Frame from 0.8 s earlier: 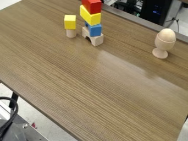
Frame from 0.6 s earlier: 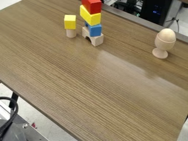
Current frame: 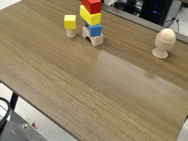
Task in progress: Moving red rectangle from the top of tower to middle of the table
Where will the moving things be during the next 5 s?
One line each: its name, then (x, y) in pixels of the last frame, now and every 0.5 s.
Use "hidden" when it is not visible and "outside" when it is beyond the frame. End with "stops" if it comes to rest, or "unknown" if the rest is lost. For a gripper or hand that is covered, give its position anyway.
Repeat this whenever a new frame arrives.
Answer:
red rectangular block: (91, 4) (91, 4) (91, 4) (91, 4) (91, 4) (91, 4) (91, 4) (93, 3) (103, 1) (115, 15) (123, 36)

